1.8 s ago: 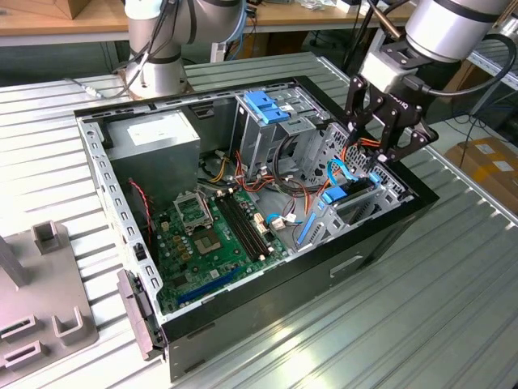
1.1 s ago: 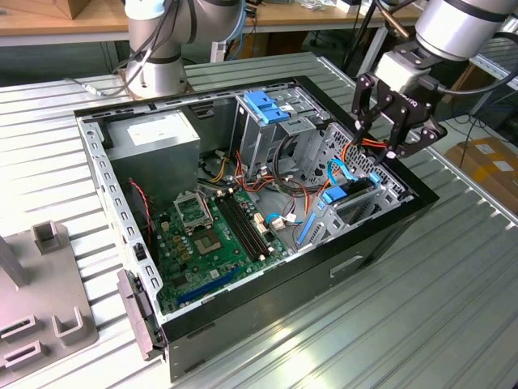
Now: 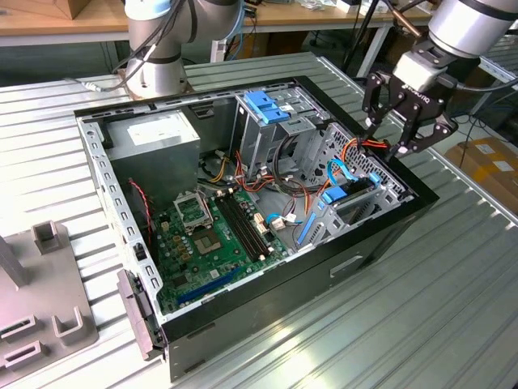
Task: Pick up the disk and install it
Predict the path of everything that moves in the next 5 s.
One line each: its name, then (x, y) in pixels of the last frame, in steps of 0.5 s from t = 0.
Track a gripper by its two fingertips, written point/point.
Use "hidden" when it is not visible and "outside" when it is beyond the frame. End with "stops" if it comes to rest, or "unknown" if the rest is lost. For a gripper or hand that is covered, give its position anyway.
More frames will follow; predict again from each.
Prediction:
gripper: (369, 138)/(390, 155) (373, 136)/(395, 153) (377, 135)/(399, 151) (377, 134)/(399, 150) (376, 135)/(399, 150) (375, 137)/(399, 149) (375, 138)/(399, 148) stops

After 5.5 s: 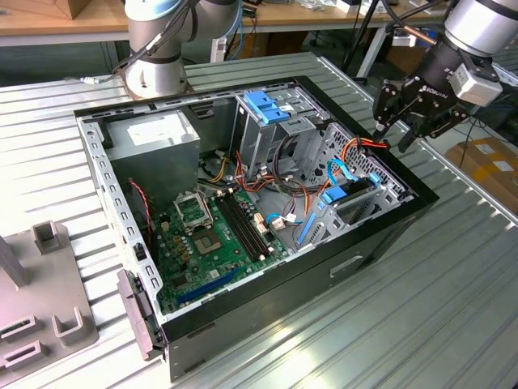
gripper: (377, 138)/(401, 145) (381, 140)/(396, 144) (383, 141)/(396, 145) (385, 143)/(397, 146) (384, 143)/(397, 146) (383, 142)/(396, 145) (383, 141)/(395, 144) (383, 140)/(396, 144) (384, 140)/(396, 143) (388, 141)/(392, 142) (388, 141)/(392, 142)

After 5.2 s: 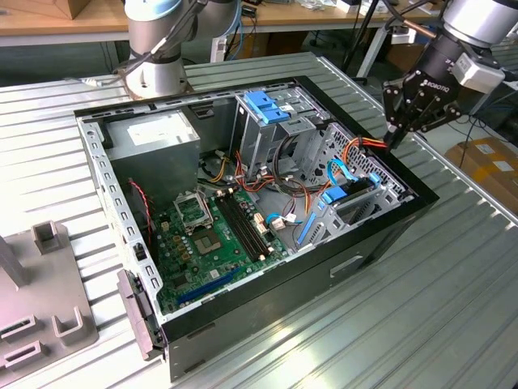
black SATA power connector: (388, 146) (387, 146) (386, 146) (384, 147) (379, 148) (370, 151) (365, 152) (362, 153) stops
gripper: (389, 140)/(393, 141) (390, 139)/(393, 140) (390, 139)/(393, 140) (386, 140)/(389, 141) (377, 143)/(381, 144) (370, 146)/(374, 147) (365, 148)/(369, 149) stops

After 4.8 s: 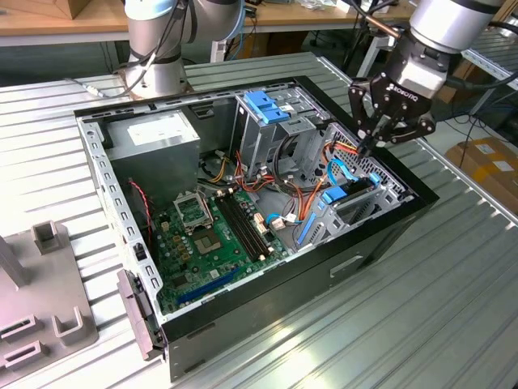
black SATA power connector: (360, 153) (360, 153) (359, 153) (359, 154) (358, 154) (358, 155) (358, 156) (358, 157) (359, 162) (361, 167) (363, 173)
gripper: (362, 149)/(366, 151) (362, 149)/(365, 152) (361, 150)/(365, 152) (361, 150)/(364, 153) (360, 151)/(363, 153) (362, 151)/(365, 153) (361, 152)/(364, 155) (362, 154)/(365, 156) (368, 162)/(371, 165) (368, 166)/(371, 169) (368, 167)/(371, 170)

